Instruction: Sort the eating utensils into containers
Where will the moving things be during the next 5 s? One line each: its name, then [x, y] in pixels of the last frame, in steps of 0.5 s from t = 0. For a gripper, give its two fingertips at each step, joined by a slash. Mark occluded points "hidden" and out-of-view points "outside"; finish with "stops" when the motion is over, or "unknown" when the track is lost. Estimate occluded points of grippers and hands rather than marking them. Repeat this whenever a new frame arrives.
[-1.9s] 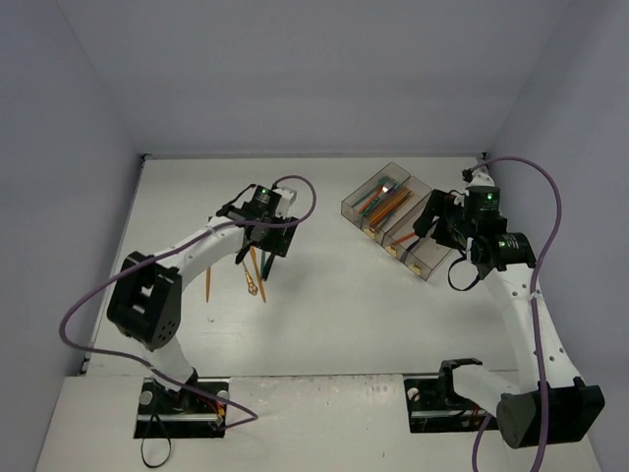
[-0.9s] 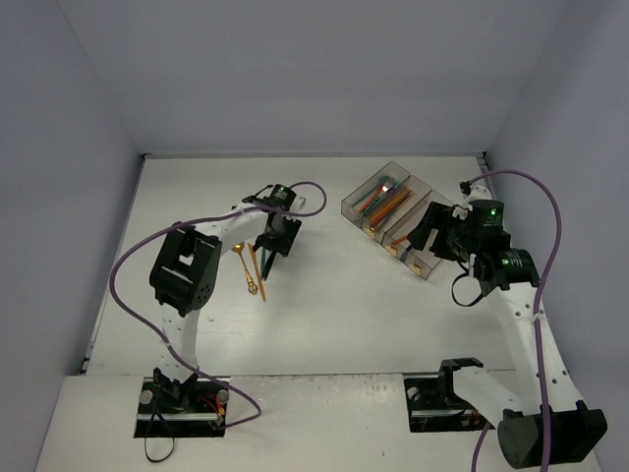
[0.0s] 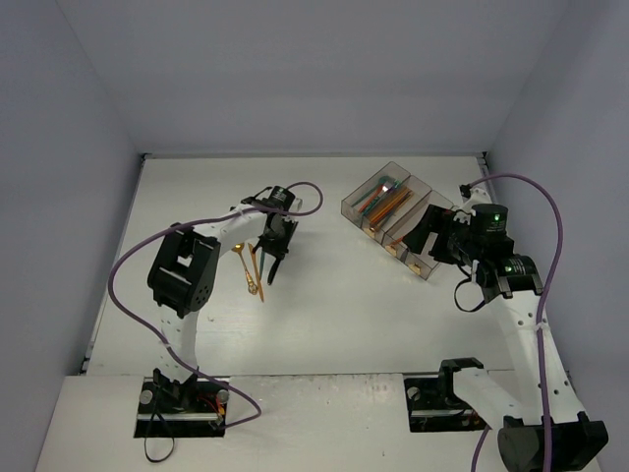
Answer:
black knife: [281, 254] [309, 240] [336, 226] [358, 211] [360, 213] [375, 213] [413, 212] [415, 231] [418, 229] stops
robot's left gripper: [281, 258]/[283, 258] [311, 250]/[314, 251] [339, 227]/[341, 227] [357, 220]/[360, 220] [362, 222]/[364, 221] [339, 229]/[360, 225] [236, 228]/[270, 224] [170, 263]/[210, 259] [171, 268]/[211, 265] [174, 266]/[213, 264] [194, 271]/[231, 269]
robot's right gripper: [404, 238]/[432, 246] [389, 236]/[415, 244] [357, 235]/[380, 239] [345, 236]/[364, 238] [355, 235]/[360, 236] [361, 236]/[364, 237] [398, 232]/[401, 233] [407, 236]/[410, 238] [408, 227]/[411, 229] [404, 227]/[412, 234] [408, 197]/[429, 210]

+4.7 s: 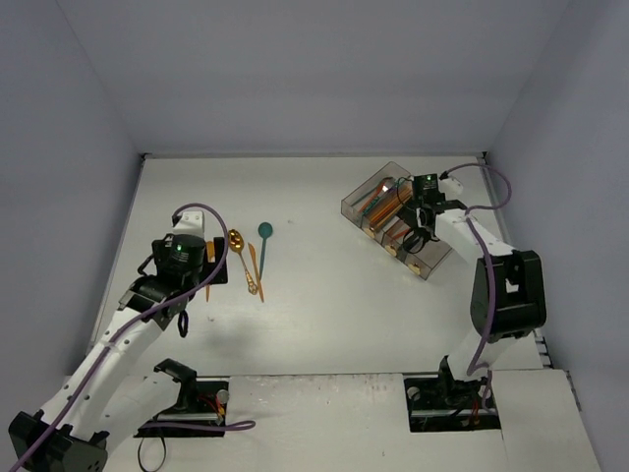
orange plastic knife: [257, 272] [257, 272] [257, 270] [257, 270] [258, 269] [274, 231] [308, 211] [316, 207] [363, 215] [416, 226] [414, 228]
robot's left gripper: [178, 267]/[217, 265] [220, 272]/[245, 270] [247, 264]/[256, 263] [251, 265]/[257, 265] [256, 264]/[257, 263] [273, 215]/[275, 214] [309, 200]/[310, 200] [311, 198]/[313, 197] [257, 218]/[291, 210] [165, 255]/[206, 248] [163, 271]/[204, 267]
robot's right gripper: [405, 217]/[417, 227] [414, 190]/[439, 201] [409, 221]/[435, 229] [407, 230]/[434, 237] [401, 232]/[428, 237] [340, 228]/[366, 224] [299, 234]/[318, 228] [312, 228]/[315, 227] [357, 222]/[361, 223] [410, 226]/[413, 227] [404, 228]/[416, 235]

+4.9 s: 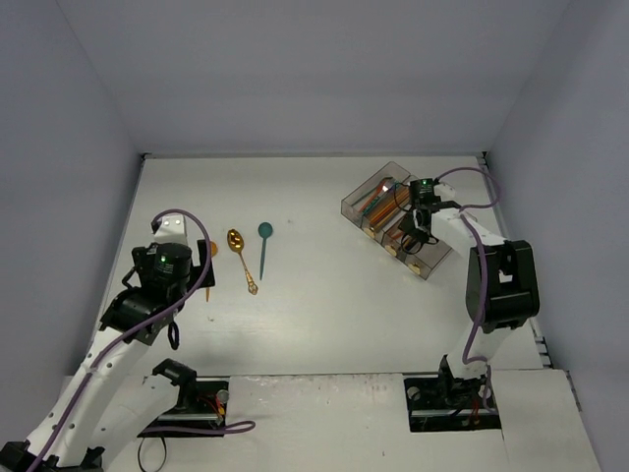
gold metal spoon: [243, 262] [243, 262] [243, 262] [243, 262] [242, 262] [258, 237] [296, 220] [315, 217] [320, 217] [375, 221] [443, 234]
robot's left gripper: [160, 271]/[202, 266] [190, 266]/[227, 265] [226, 257]/[244, 254] [237, 262]/[247, 260] [241, 260]/[242, 259] [252, 235]/[253, 235] [298, 216]/[299, 216] [318, 214]/[319, 213] [321, 214]/[323, 214] [286, 223]/[313, 217] [193, 249]/[230, 241]
robot's right gripper: [406, 231]/[414, 236] [406, 196]/[431, 210] [406, 219]/[433, 230] [405, 227]/[433, 236] [402, 232]/[431, 240] [373, 230]/[399, 231] [318, 250]/[343, 240] [312, 246]/[329, 240] [322, 236]/[324, 235] [360, 237]/[362, 238] [437, 242]/[439, 244]

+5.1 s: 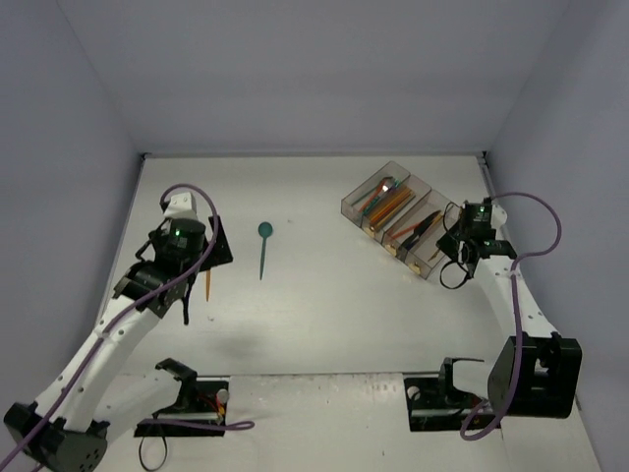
gold metal spoon: [452, 236] [445, 240] [438, 243] stops
orange plastic spoon: [209, 271] [209, 271] [209, 271] [209, 271] [209, 271] [216, 265] [232, 250] [279, 227] [298, 223] [307, 225] [359, 228]
robot's left gripper: [186, 254]/[223, 246] [176, 268]/[214, 261] [177, 273]/[215, 266] [183, 283]/[218, 278] [194, 272]/[213, 269] [205, 265]/[209, 265] [223, 251]/[225, 251] [283, 222]/[285, 221] [296, 217]/[297, 216] [300, 223]/[304, 220] [249, 229]/[284, 219]
robot's right gripper: [439, 244]/[441, 246] [432, 244]/[434, 246] [424, 235]/[439, 248] [438, 203]/[458, 219] [424, 218]/[446, 231] [417, 221]/[438, 232] [370, 228]/[394, 228] [298, 258]/[321, 246] [296, 251]/[308, 245] [305, 244]/[308, 243] [361, 241]/[364, 242]

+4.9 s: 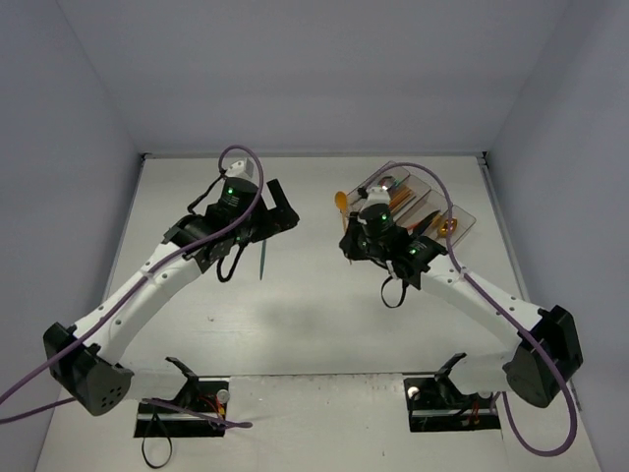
orange plastic spoon: [345, 226] [451, 239] [446, 244] stops
teal plastic spoon: [263, 250] [263, 250] [263, 250] [263, 250] [263, 250] [262, 249] [269, 245] [287, 236] [305, 227] [317, 222] [376, 222]
robot's left gripper: [263, 229]/[296, 218] [208, 261]/[247, 256] [207, 264]/[246, 262] [226, 260]/[263, 260] [243, 250]/[261, 249] [254, 250]/[265, 250] [264, 246]/[265, 246] [292, 211]/[294, 211] [311, 220]/[313, 220] [307, 222]/[315, 218] [227, 222]/[266, 217]
robot's right gripper: [341, 243]/[344, 243] [433, 235]/[436, 237] [430, 243]/[440, 251] [433, 214]/[453, 229] [426, 216]/[454, 231] [418, 225]/[449, 239] [403, 232]/[435, 240] [326, 249]/[357, 243] [307, 239]/[321, 236] [311, 234]/[314, 233] [374, 226]/[376, 227]

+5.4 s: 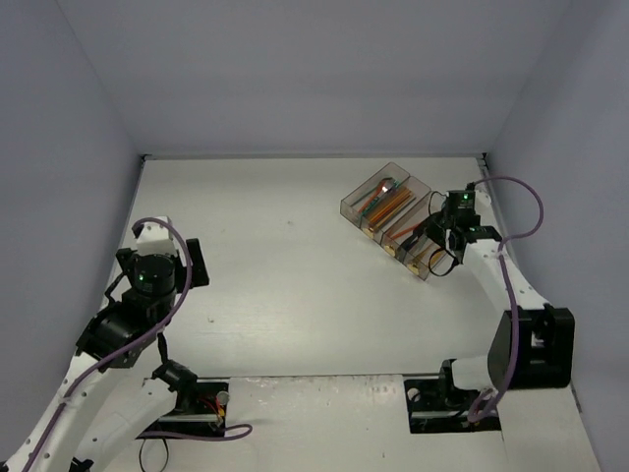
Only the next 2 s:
teal plastic spoon: [438, 230] [435, 237] stops
robot's right gripper: [429, 230]/[431, 232] [425, 240]/[433, 246] [428, 217]/[458, 235] [458, 221]/[498, 238] [472, 252]/[514, 269]

